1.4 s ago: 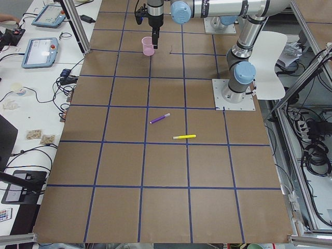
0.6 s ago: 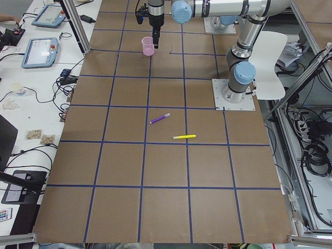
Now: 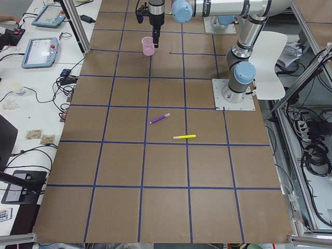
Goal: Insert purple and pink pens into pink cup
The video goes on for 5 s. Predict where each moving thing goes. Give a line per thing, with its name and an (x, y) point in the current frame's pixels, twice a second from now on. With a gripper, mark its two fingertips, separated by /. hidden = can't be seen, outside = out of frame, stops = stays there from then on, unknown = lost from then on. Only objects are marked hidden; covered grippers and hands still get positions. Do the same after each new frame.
robot's left gripper: (157, 48)/(158, 38) (156, 48)/(158, 38) (156, 49)/(158, 38) (155, 50)/(157, 39) (155, 50)/(157, 40) (155, 51)/(156, 40) (154, 51)/(156, 40) (155, 50)/(156, 39) (154, 50)/(155, 39) (152, 59)/(152, 47) (151, 76)/(148, 63)
robot's right gripper: outside outside outside outside (177, 2)/(168, 0) (175, 6)/(166, 4) (174, 6)/(167, 5) (171, 7)/(169, 7) (169, 6)/(167, 5) (163, 1)/outside (153, 1)/outside

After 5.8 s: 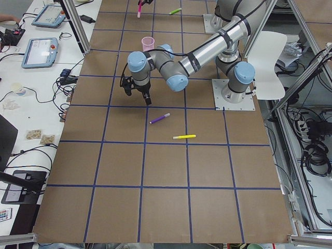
purple pen: (160, 118) (160, 118) (160, 118) (160, 118) (159, 118) (157, 117) (148, 98) (138, 74) (134, 58) (137, 49) (140, 40)
pink pen: (140, 9) (144, 25) (147, 34) (149, 43) (149, 44) (149, 44) hidden hidden hidden hidden (149, 44)
robot's left gripper: (149, 104)/(145, 91) (154, 119)/(149, 108) (159, 125)/(154, 114) (158, 128)/(152, 117) (156, 126)/(153, 120) (152, 123)/(150, 120) (139, 109)/(138, 106) (127, 77)/(126, 74) (125, 54)/(124, 51) (130, 39)/(129, 36) (133, 36)/(132, 33)
robot's right gripper: (142, 7)/(139, 5) (146, 20)/(143, 19) (149, 28)/(146, 28) (151, 31)/(146, 30) (152, 27)/(142, 25) (150, 8)/(139, 3) outside outside outside outside outside

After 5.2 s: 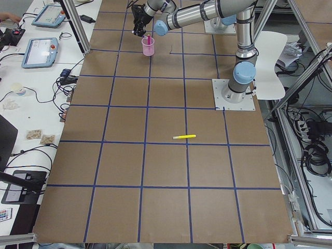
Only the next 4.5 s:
purple pen: (141, 35) (143, 37) (145, 39) (146, 41) (147, 44) stops
robot's left gripper: (134, 37)/(134, 34) (136, 38)/(135, 36) (138, 39)/(137, 37) (139, 40)/(138, 37) (140, 41)/(138, 34) (140, 38)/(137, 28) (138, 44)/(135, 33) (138, 43)/(139, 33) (148, 48)/(149, 38) (156, 52)/(157, 42)

